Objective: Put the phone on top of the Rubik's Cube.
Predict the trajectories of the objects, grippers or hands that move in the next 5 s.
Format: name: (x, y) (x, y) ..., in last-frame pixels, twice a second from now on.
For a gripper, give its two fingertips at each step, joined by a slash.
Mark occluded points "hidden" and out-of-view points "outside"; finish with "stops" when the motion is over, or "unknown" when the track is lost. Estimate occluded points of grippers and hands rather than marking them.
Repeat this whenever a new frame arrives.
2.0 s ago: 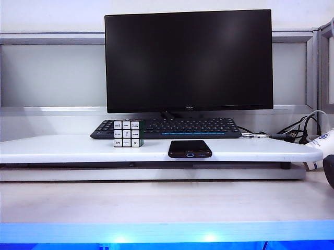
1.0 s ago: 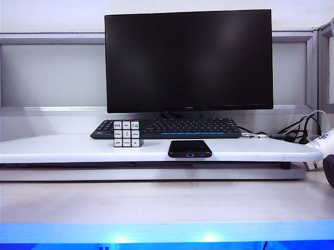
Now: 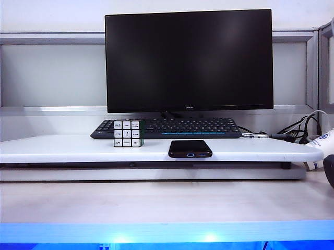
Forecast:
black smartphone: (190, 149) (190, 149) (190, 149) (190, 149) (190, 149) (190, 149) (189, 148) (187, 145) (175, 117) (150, 93) (138, 98)
robot's right gripper: outside outside (281, 27)/(297, 77) (219, 100)/(229, 141) (212, 128)/(225, 169) (199, 130)/(211, 166) (199, 140)/(205, 160) (199, 142)/(200, 145) (193, 104)/(193, 108) (155, 76)/(155, 79) (151, 101)/(152, 104)

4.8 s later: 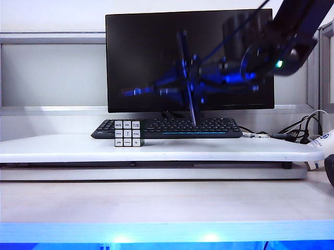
black smartphone: (139, 92) (137, 110) (128, 115) (129, 116) stops
robot's right gripper: (152, 88)/(152, 91) (151, 112)/(152, 115) (142, 110)/(142, 112) (140, 107)/(143, 122) (137, 96)/(143, 130) (159, 96)/(164, 130) (180, 81)/(186, 110) (206, 80)/(225, 99) (256, 62)/(258, 63) (305, 59)/(305, 59) outside

